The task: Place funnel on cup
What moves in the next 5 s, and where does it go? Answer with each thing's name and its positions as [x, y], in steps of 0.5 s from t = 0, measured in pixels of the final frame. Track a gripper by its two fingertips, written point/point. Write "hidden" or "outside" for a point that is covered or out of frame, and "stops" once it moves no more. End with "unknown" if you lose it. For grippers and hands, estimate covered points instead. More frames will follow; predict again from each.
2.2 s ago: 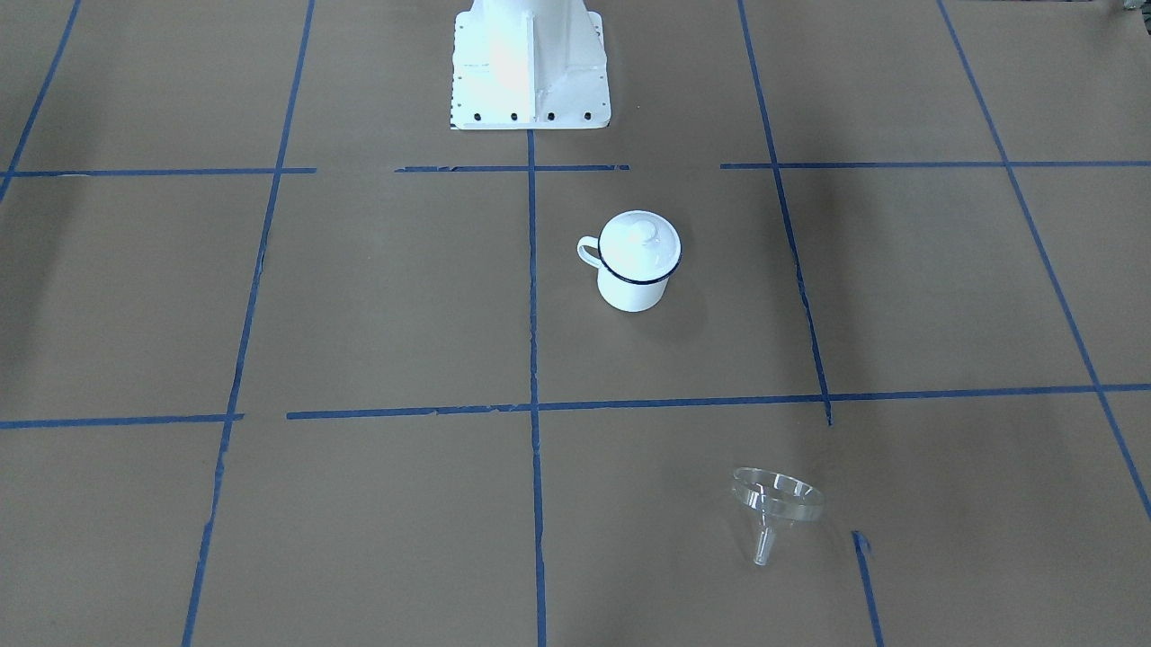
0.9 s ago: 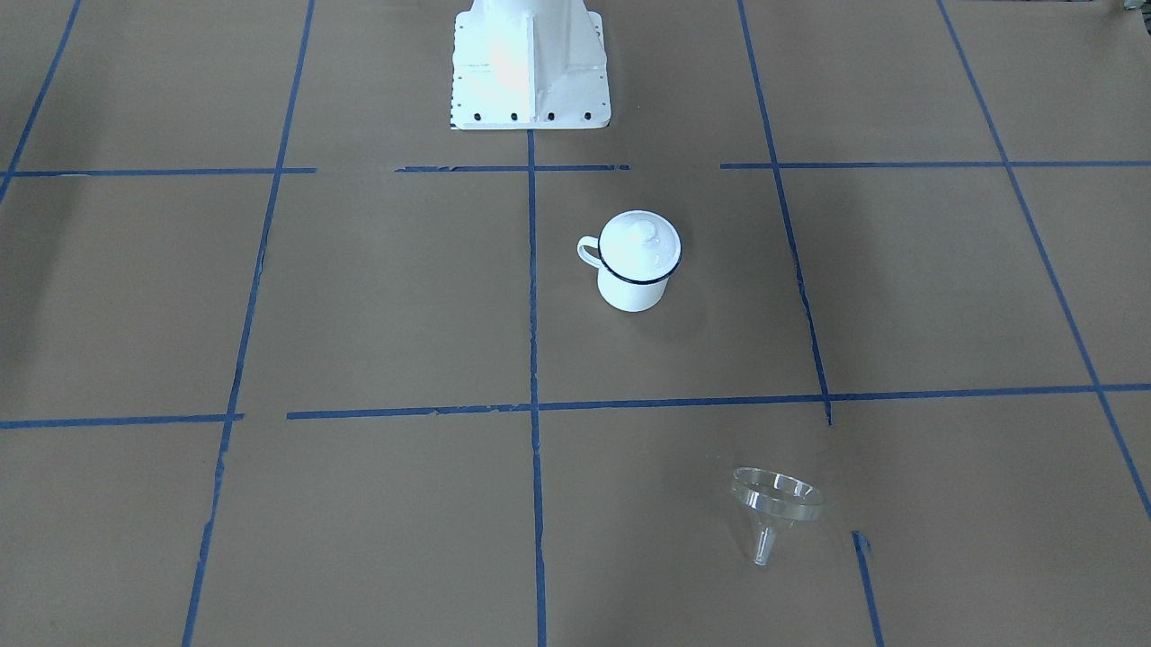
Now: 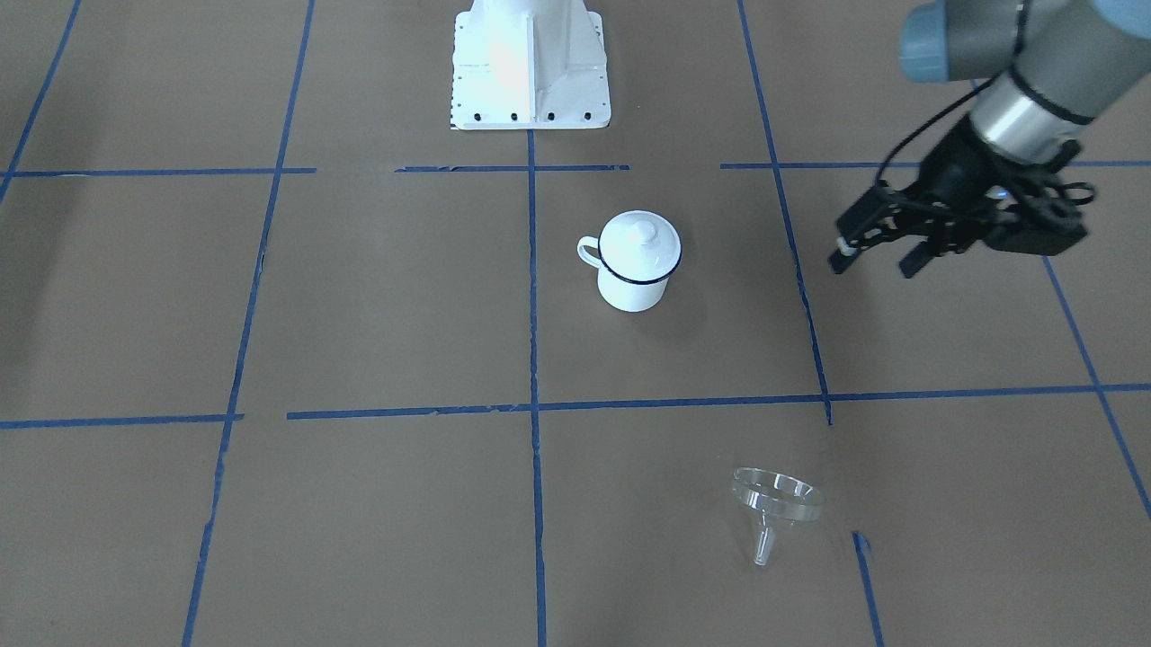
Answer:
white round lid: [640, 243] [640, 243] [640, 243] [640, 243] [640, 243] [640, 243] [641, 243] [642, 242] [658, 232] [736, 202] [756, 209]
robot's left gripper: [904, 273]/[838, 268] [695, 235]/[632, 246] [671, 232]/[610, 248] [677, 235]/[616, 252] [674, 233]/[613, 248] [667, 236]/[619, 249] [661, 239]/[633, 247] [661, 235]/[638, 241] [669, 220]/[645, 226] [759, 188]/[733, 191] [800, 208]/[776, 209]

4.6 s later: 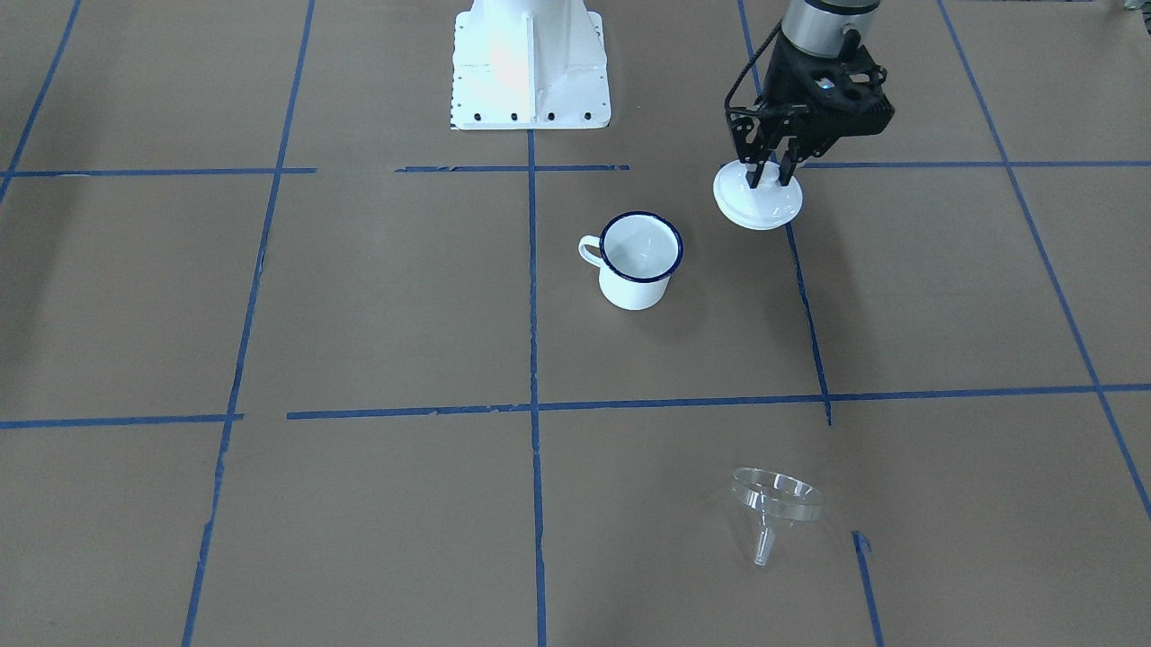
white round lid: [757, 194] [756, 215] [754, 235] [752, 248] stops
clear plastic funnel: [773, 507] [773, 507] [773, 507] [773, 507] [773, 507] [773, 507] [773, 507] [773, 507] [773, 507] [765, 494] [738, 455]
robot's left gripper: [783, 184]/[756, 186] [793, 223]/[770, 224] [777, 244]/[756, 245] [772, 244]/[751, 245] [777, 239]/[726, 241] [804, 271]/[754, 284] [776, 363]/[764, 393] [779, 452]/[784, 488] [788, 491]/[795, 529] [784, 510]/[789, 531] [785, 523]/[785, 524]

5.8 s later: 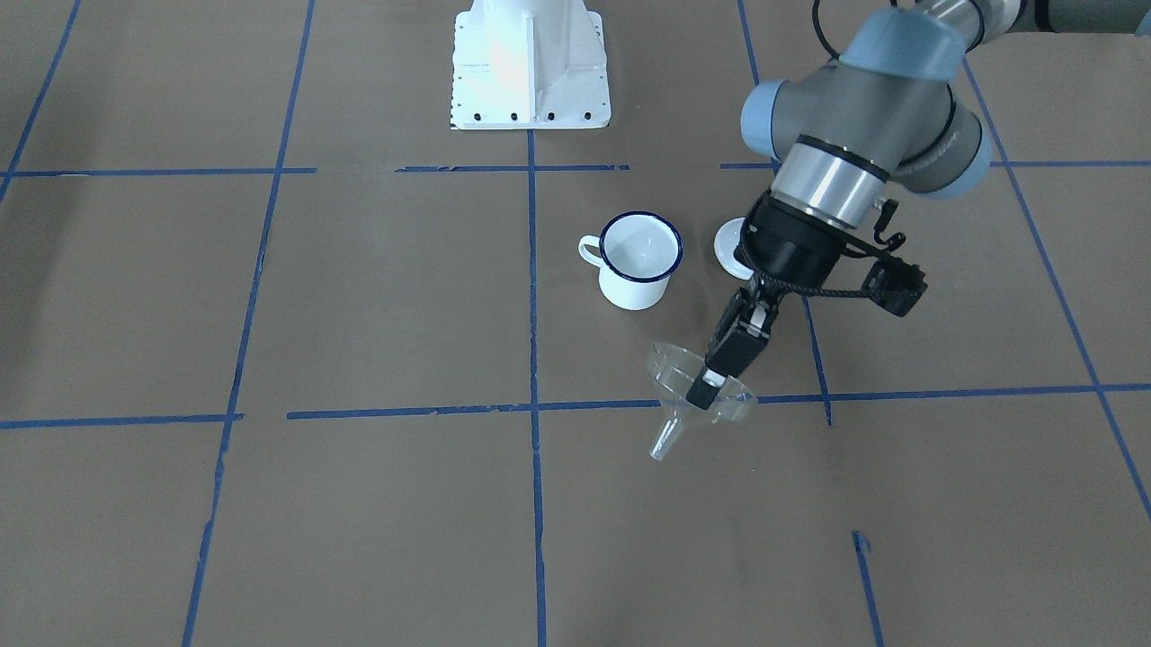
clear plastic funnel: [696, 394] [673, 241] [669, 222] [667, 228] [650, 237] [644, 241] stops
robot's left gripper: [696, 402]/[696, 403] [656, 246]/[654, 247] [646, 200]/[644, 201] [634, 236]/[631, 238] [612, 245]/[610, 246] [613, 250]/[610, 251] [611, 251]/[609, 252] [611, 251]/[609, 252] [616, 256]/[613, 257] [618, 264]/[615, 265] [618, 268]/[614, 270]

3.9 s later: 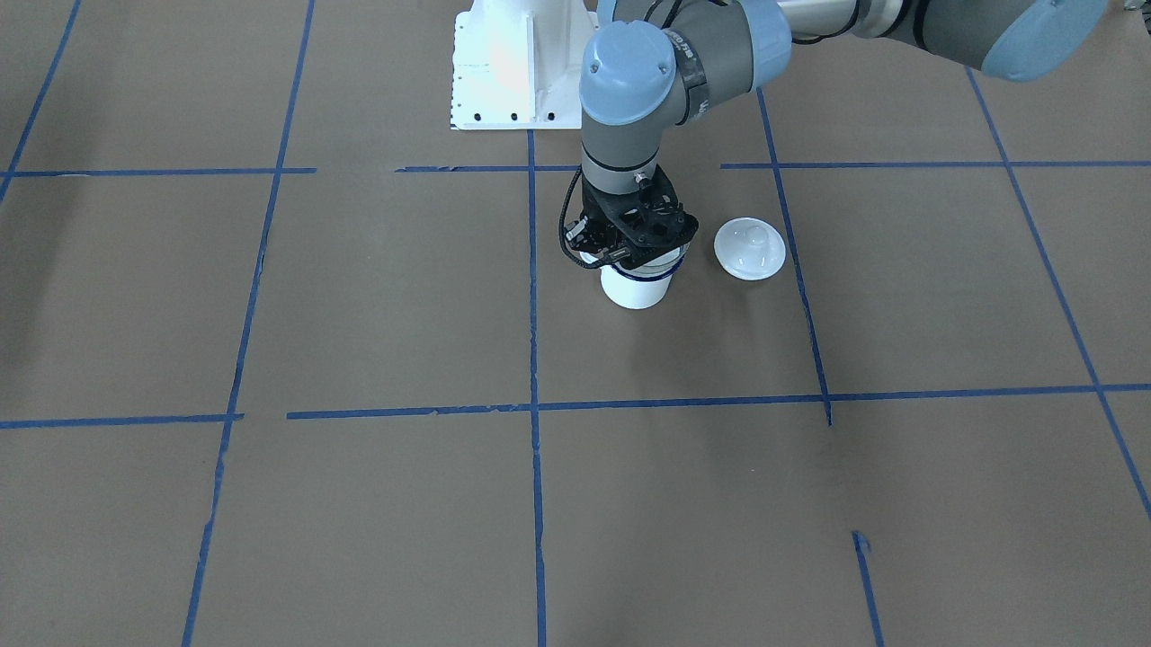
robot's left gripper: [614, 255]/[612, 256] [618, 262]/[615, 263] [617, 268]/[615, 269] [634, 257]/[599, 273] [709, 236]/[643, 253] [1001, 272]/[918, 274] outside outside outside stops

